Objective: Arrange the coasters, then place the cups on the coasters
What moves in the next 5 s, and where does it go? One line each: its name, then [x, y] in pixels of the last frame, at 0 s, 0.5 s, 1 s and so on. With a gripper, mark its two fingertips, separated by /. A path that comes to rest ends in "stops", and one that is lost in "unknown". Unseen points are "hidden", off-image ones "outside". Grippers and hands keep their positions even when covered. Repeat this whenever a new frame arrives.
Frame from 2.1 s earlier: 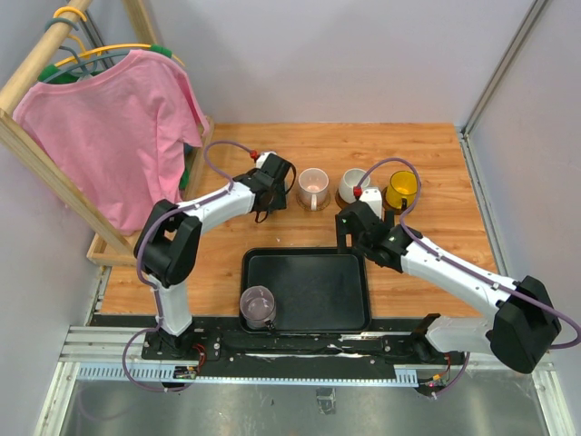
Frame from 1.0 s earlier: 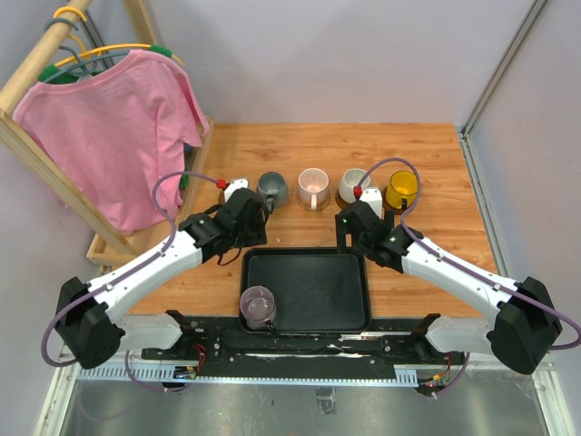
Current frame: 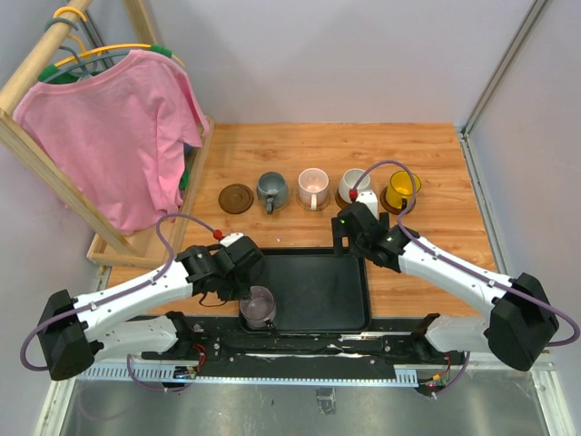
translucent purple mug: [258, 307] [268, 291] [274, 279] [275, 277] [275, 277] [272, 277] stops
robot's left gripper: [241, 297]/[249, 296] [251, 283]/[255, 284] [262, 260]/[268, 261] [254, 242]/[273, 245] [231, 255]/[251, 252] [224, 262]/[245, 257] [223, 261]/[244, 256] [226, 262]/[252, 258] [244, 282]/[273, 284] [252, 293]/[280, 298] [253, 295]/[276, 299]
robot's right gripper: [340, 245]/[373, 242] [340, 247]/[372, 243] [334, 250]/[358, 245] [325, 264]/[326, 264] [307, 288]/[308, 288] [284, 289]/[284, 289] [270, 301]/[270, 301] [286, 277]/[294, 267] [346, 241]/[379, 230] stops

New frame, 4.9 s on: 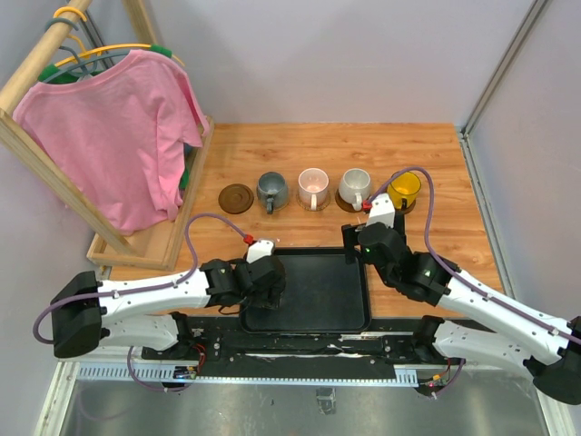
translucent purple mug: [270, 278] [269, 276] [268, 273] [267, 271] [266, 268] [263, 263] [253, 247] [232, 220] [216, 199] [217, 192] [222, 189]
robot's left gripper: [253, 294]/[278, 298] [252, 297]/[270, 300] [254, 294]/[268, 296] [257, 293]/[268, 294] [260, 289]/[265, 290] [256, 287]/[260, 288] [253, 272]/[257, 272] [229, 242]/[234, 242] [215, 214]/[219, 214] [219, 205]/[223, 205] [227, 199]/[232, 198]
robot's right gripper: [349, 240]/[382, 233] [347, 241]/[380, 234] [343, 243]/[376, 236] [342, 243]/[374, 236] [341, 245]/[373, 238] [341, 247]/[373, 240] [342, 248]/[374, 241] [346, 246]/[377, 240] [353, 242]/[385, 237] stops

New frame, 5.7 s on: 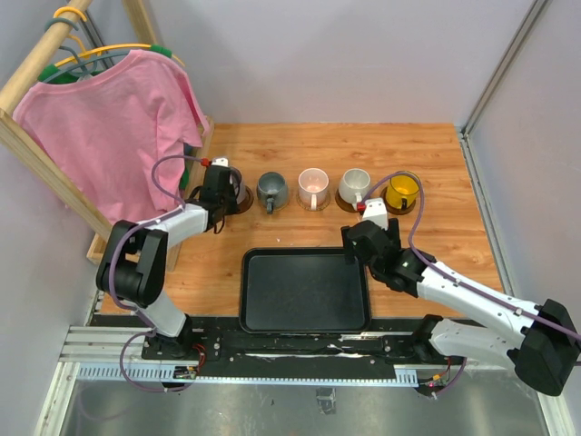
robot's left gripper: [230, 204]/[234, 204] [231, 206]/[235, 206] [232, 206]/[236, 205] [229, 208]/[233, 207] [231, 209]/[235, 208] [227, 208]/[238, 206] [222, 203]/[237, 201] [219, 204]/[233, 202] [216, 208]/[231, 205] [209, 202]/[238, 196] [196, 202]/[227, 192]
robot's right gripper: [352, 245]/[383, 240] [351, 246]/[382, 241] [350, 246]/[381, 241] [348, 246]/[379, 240] [348, 245]/[378, 240] [347, 245]/[378, 240] [347, 245]/[378, 240] [347, 244]/[378, 240] [346, 245]/[376, 241] [355, 241]/[387, 238] [415, 224]/[450, 238]

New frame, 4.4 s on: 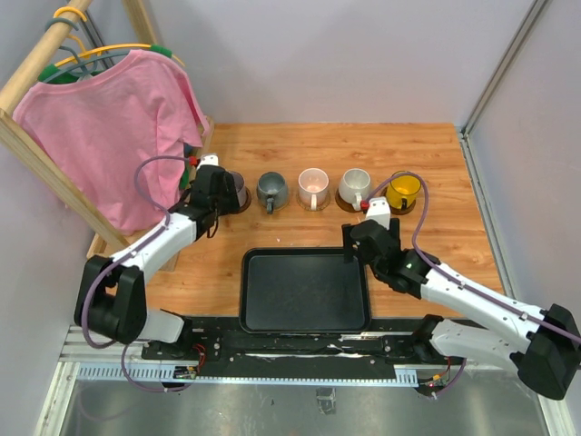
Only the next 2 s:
robot's left gripper: [213, 204]/[235, 200] [199, 199]/[230, 190] [186, 218]/[217, 205] [182, 229]/[212, 215] [176, 230]/[205, 215]
robot's right gripper: [350, 243]/[381, 239] [407, 222]/[442, 233] [443, 234]/[475, 257] [445, 237]/[476, 260] [446, 237]/[478, 261]

